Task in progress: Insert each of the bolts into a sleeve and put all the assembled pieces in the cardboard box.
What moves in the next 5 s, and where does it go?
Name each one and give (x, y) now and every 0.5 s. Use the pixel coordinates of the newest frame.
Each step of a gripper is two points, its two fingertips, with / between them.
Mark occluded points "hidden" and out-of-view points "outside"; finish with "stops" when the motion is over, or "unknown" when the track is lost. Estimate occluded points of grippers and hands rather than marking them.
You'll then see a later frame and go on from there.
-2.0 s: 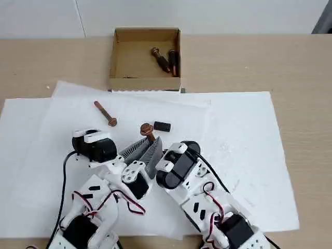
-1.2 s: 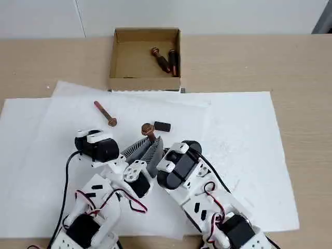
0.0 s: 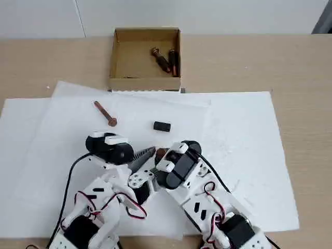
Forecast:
copper bolt: (164, 161) (171, 156) (181, 141) hidden hidden hidden hidden (125, 63) (119, 63) stops
left gripper: (155, 147)/(170, 161) (125, 133)/(135, 137) (99, 131)/(105, 131) (90, 134)/(97, 134) (92, 135)/(98, 135) stops
right gripper: (160, 161)/(170, 154) (166, 157)/(177, 150) (174, 142)/(185, 136) (167, 97)/(178, 93) (155, 69)/(166, 64) (146, 59)/(156, 54) (143, 59)/(154, 53) (148, 71)/(164, 63) (157, 98)/(171, 87) (159, 120)/(169, 107) (159, 130)/(165, 118)

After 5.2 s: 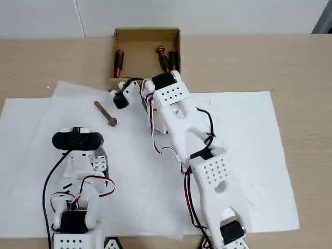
copper bolt: (106, 114) (106, 114) (106, 114) (106, 114) (106, 114) (106, 114) (106, 114) (105, 114) (104, 114) (102, 115) (98, 109)
black sleeve: (162, 127) hidden hidden hidden (224, 158) (228, 157) (229, 155) (228, 152) stops
left gripper: (93, 136)/(99, 136) (93, 136)/(99, 136) (93, 136)/(98, 136) (89, 136)/(95, 136) (82, 135)/(89, 134) (82, 119)/(94, 117) (86, 109)/(103, 102) (92, 110)/(109, 101) (94, 113)/(107, 105) (96, 115)/(105, 110) (93, 110)/(100, 105)
right gripper: (160, 132)/(164, 122) (160, 125)/(164, 116) (169, 119)/(175, 110) (192, 128)/(201, 120) (214, 158)/(226, 152) (222, 162)/(235, 158) (223, 159)/(236, 156) (221, 156)/(235, 153) stops

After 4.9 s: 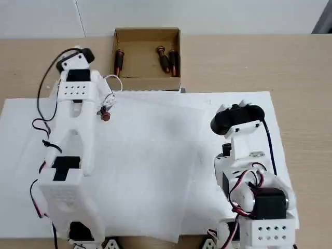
copper bolt: (99, 108) (94, 114) (94, 114) (98, 123) (101, 129) (101, 129) (105, 126) (113, 121) (123, 113) (133, 102) (151, 102)
left gripper: (93, 108)/(102, 104) (93, 118)/(94, 110) (93, 119)/(93, 109) (92, 120)/(105, 110) (92, 118)/(110, 118) (95, 117)/(106, 131) (104, 121)/(106, 134) (112, 117)/(115, 126) (121, 109)/(126, 115) (131, 98)/(139, 101) (148, 96)/(158, 100)
right gripper: (220, 156)/(234, 153) (220, 156)/(234, 153) (220, 156)/(234, 153) (220, 156)/(234, 153) (220, 156)/(234, 153) (220, 153)/(234, 151) (220, 150)/(234, 147) stops

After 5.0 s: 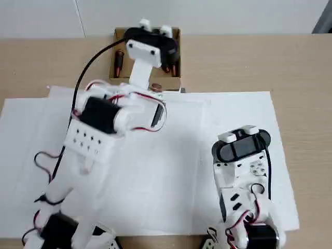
copper bolt: (151, 102) (143, 115) (137, 125) (139, 130) (145, 134) (148, 136) (152, 142) (157, 149) (168, 147) (179, 146) (188, 130)
black sleeve: hidden hidden (176, 148) (165, 150) (163, 153) (165, 153) (165, 154) (165, 154) (173, 150) (181, 147) (188, 130)
left gripper: (148, 96)/(158, 100) (137, 108)/(148, 109) (129, 119)/(140, 117) (130, 126)/(142, 123) (136, 129)/(148, 126) (139, 130)/(151, 127) (144, 134)/(155, 132) (150, 142)/(161, 141) (132, 135)/(141, 134) (114, 128)/(121, 128) (108, 129)/(113, 130)
right gripper: (220, 151)/(233, 148) (193, 152)/(205, 147) (170, 153)/(182, 146) (159, 155)/(171, 148) (157, 156)/(169, 149) (158, 157)/(169, 150) (158, 157)/(170, 150) (159, 158)/(170, 150) (167, 154)/(178, 147) (174, 149)/(186, 143) (180, 132)/(193, 126)

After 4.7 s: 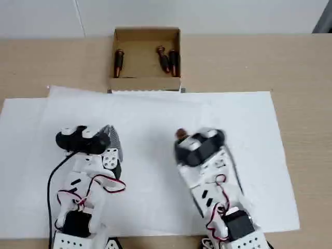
copper bolt: (184, 145) (190, 119) (196, 99) hidden hidden hidden hidden (156, 53) stops
black sleeve: (184, 145) (190, 119) (196, 99) hidden hidden hidden hidden (157, 59) stops
left gripper: (107, 125)/(113, 126) (108, 132)/(114, 133) (109, 138)/(115, 139) stops
right gripper: (177, 148)/(189, 142) (182, 121)/(195, 116) (182, 89)/(194, 85) (162, 50)/(173, 46) (153, 49)/(164, 44) (147, 51)/(162, 44) (148, 44)/(165, 37) (160, 51)/(178, 45) (199, 66)/(218, 62) (235, 91)/(254, 89) (234, 119)/(249, 117)

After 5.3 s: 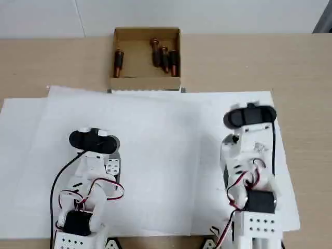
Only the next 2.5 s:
right gripper: (228, 136)/(240, 135) (226, 143)/(234, 142) (225, 146)/(232, 145) stops

